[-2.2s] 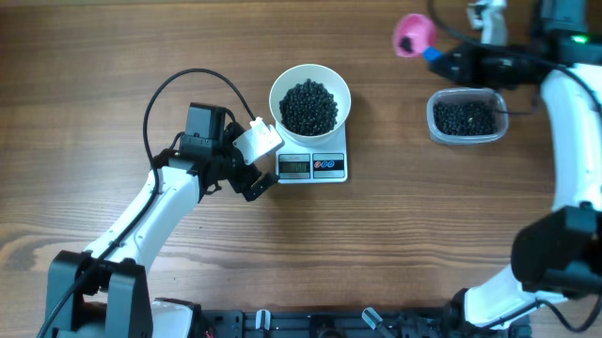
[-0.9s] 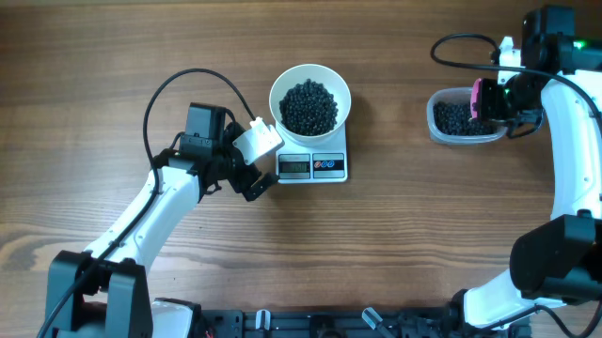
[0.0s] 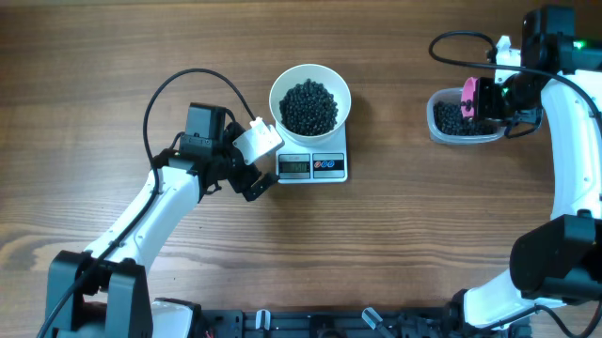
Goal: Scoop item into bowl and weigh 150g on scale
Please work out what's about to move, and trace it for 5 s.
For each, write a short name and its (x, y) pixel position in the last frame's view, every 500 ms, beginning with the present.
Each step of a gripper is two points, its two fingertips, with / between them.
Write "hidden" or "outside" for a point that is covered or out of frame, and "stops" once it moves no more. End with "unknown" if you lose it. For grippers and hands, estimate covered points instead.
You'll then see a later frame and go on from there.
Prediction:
pink scoop with blue handle: (475, 100) hidden hidden hidden hidden (464, 123) (460, 128) stops
robot's right gripper: (478, 117)/(480, 117) (482, 120)/(485, 120) (482, 119)/(485, 118) (490, 120)/(493, 121) (466, 126)/(468, 128) (457, 121)/(476, 146) (469, 106)/(494, 136) (492, 73)/(514, 113) (507, 71)/(510, 126) (533, 52)/(585, 75) (495, 131)/(557, 137)

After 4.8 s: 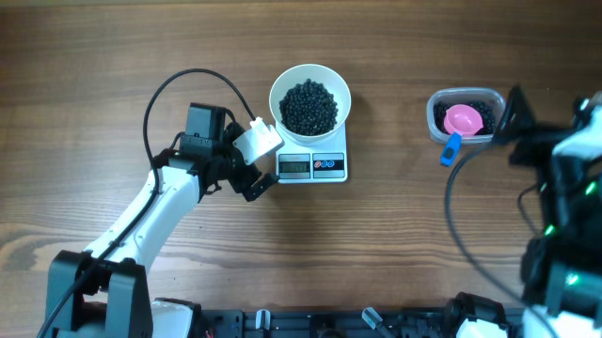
robot's right gripper: (512, 95)/(575, 104) (465, 159)/(523, 159) (437, 173)/(489, 170) stops

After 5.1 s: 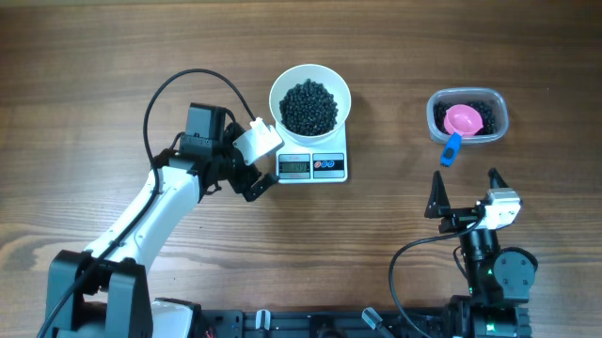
robot's left gripper: (256, 142)/(278, 178) (256, 142)/(278, 178) (256, 142)/(278, 178) (256, 142)/(278, 178) (256, 142)/(278, 178) (256, 142)/(278, 178) (256, 142)/(278, 178) (256, 142)/(278, 179) (256, 142)/(278, 178) (218, 136)/(259, 169) (179, 172)/(228, 192)

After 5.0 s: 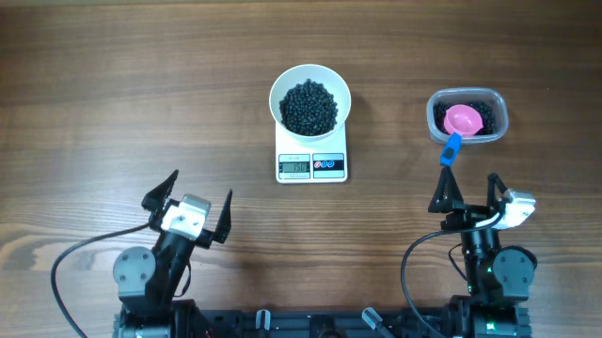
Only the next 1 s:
robot's left gripper: (179, 171)/(229, 192) (174, 176)/(224, 193) (159, 173)/(213, 182)

